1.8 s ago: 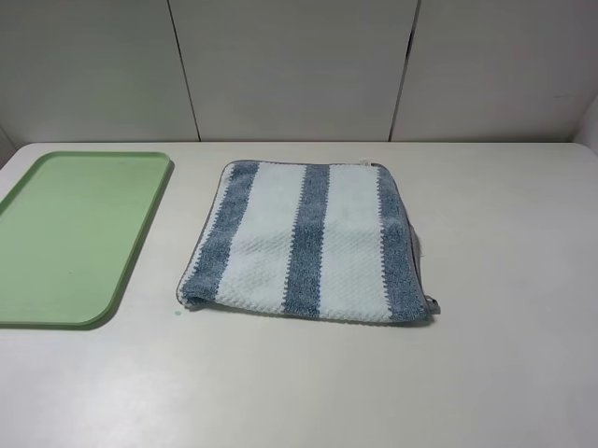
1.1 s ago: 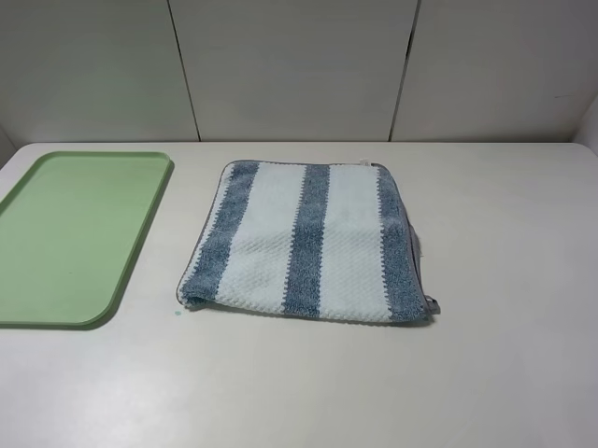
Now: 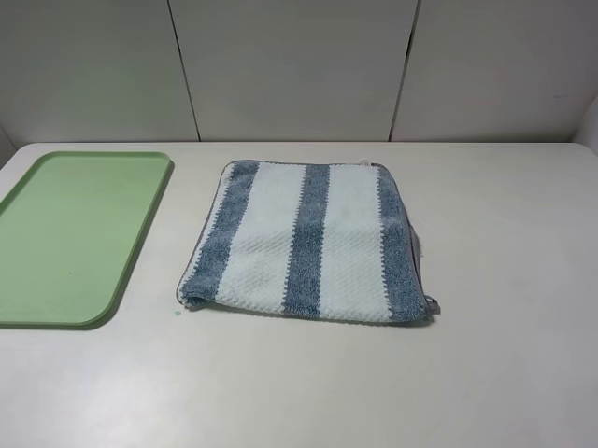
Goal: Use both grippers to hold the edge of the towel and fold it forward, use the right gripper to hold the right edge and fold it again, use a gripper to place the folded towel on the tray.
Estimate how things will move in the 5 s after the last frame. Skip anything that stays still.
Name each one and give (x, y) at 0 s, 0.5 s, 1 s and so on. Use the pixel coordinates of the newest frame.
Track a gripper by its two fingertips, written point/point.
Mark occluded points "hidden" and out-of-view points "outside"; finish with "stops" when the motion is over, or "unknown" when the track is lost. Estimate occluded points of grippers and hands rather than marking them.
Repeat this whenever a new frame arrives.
left gripper: outside outside outside outside outside outside (58, 319)/(58, 257) (93, 327)/(93, 271) (135, 337)/(136, 288) (148, 344)/(152, 295) (158, 339)/(167, 294)
right gripper: outside outside outside (579, 309)/(594, 217) (532, 342)/(572, 246) (510, 338)/(543, 264) (487, 333)/(515, 283) (465, 336)/(483, 293) (441, 342)/(452, 298) (435, 339)/(442, 295) (429, 329)/(436, 289)

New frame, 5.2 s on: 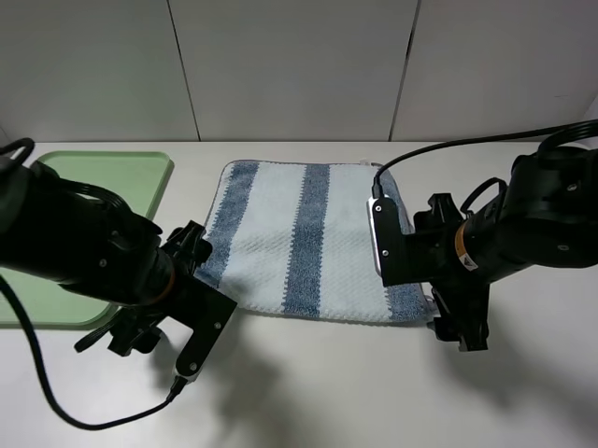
left gripper: (161, 336)/(172, 292) (188, 318)/(192, 282) (200, 321)/(198, 285) (208, 318)/(200, 286) (213, 315)/(204, 288) (212, 307)/(208, 296) stops
right gripper: (427, 325)/(435, 287) (424, 323)/(431, 287) (424, 323)/(431, 287) (424, 323)/(431, 287) (424, 323)/(431, 287) (424, 323)/(431, 287) (423, 323)/(431, 287) (422, 330)/(426, 293) (420, 338)/(420, 300) (417, 344)/(414, 306) (411, 323)/(409, 315)

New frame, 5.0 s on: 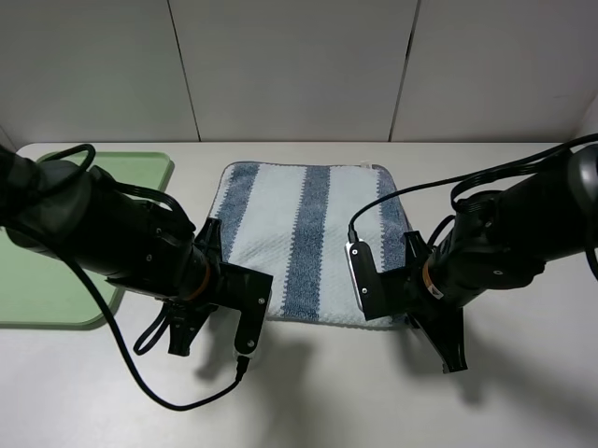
blue and white striped towel: (306, 245) (306, 246) (308, 247) (302, 242) (299, 242) (302, 249) (308, 259) (313, 266) (310, 261) (295, 260) (289, 258)
left gripper: (210, 303)/(208, 299) (210, 303)/(208, 299) (210, 303)/(208, 299) (197, 297)/(196, 292) (183, 290)/(182, 284) (179, 292)/(178, 286) (181, 296)/(180, 289) (184, 294)/(184, 288) (179, 280)/(179, 274) (164, 253)/(164, 246) (170, 227)/(170, 221)
right gripper: (411, 323)/(409, 315) (410, 321)/(409, 315) (417, 321)/(415, 314) (422, 304)/(420, 298) (430, 290)/(429, 284) (444, 291)/(444, 284) (459, 305)/(459, 298) (471, 315)/(471, 307) (461, 273)/(462, 266) (427, 245)/(429, 238) (415, 223)/(417, 216)

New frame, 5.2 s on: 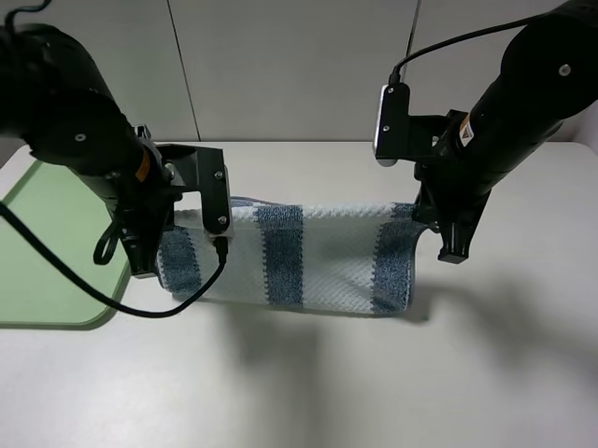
blue and white striped towel: (288, 257) (292, 256) (295, 247) (297, 240) (298, 243) (292, 243) (286, 245) stops
left gripper: (173, 219)/(173, 213) (189, 213)/(189, 208) (199, 200)/(199, 195) (204, 198)/(204, 193) (208, 208)/(208, 203) (202, 211)/(202, 202) (205, 222)/(201, 198) (212, 222)/(202, 193) (217, 215)/(202, 188) (219, 214)/(203, 187) (223, 211)/(205, 186)
right gripper: (412, 216)/(414, 209) (410, 212)/(411, 206) (411, 202)/(412, 195) (412, 193)/(413, 186) (410, 191)/(411, 184) (416, 204)/(422, 184) (418, 217)/(430, 191) (416, 219)/(426, 196) (414, 219)/(419, 200) stops

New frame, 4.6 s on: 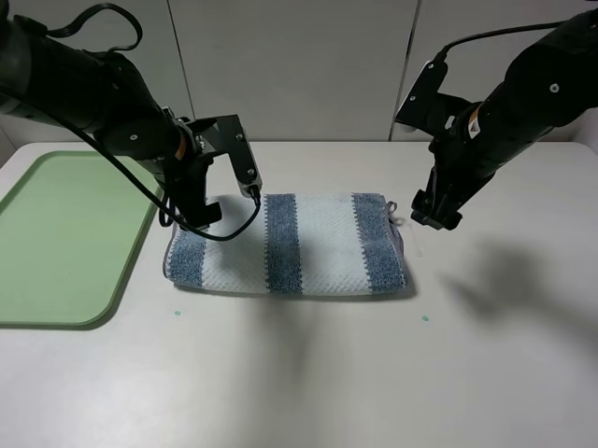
left gripper: (221, 213)/(204, 187) (224, 211)/(206, 185) (227, 209)/(207, 184) (227, 209)/(207, 184) (226, 209)/(207, 184) (224, 211)/(205, 185) (202, 194)/(181, 172) (169, 168)/(144, 151) (138, 144)/(110, 133) outside outside

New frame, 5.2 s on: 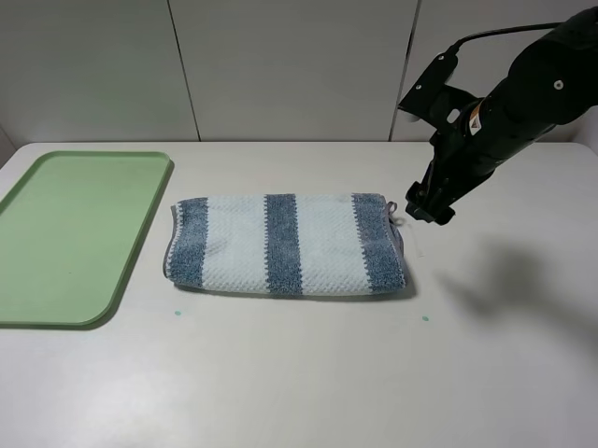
right gripper: (409, 216)/(407, 194) (409, 216)/(407, 194) (409, 216)/(406, 194) (404, 216)/(400, 190) (398, 216)/(393, 187) (385, 225)/(380, 193) (373, 232)/(367, 200) (363, 240)/(357, 209) (359, 249)/(351, 221) (358, 252)/(348, 226) (360, 249)/(347, 224)

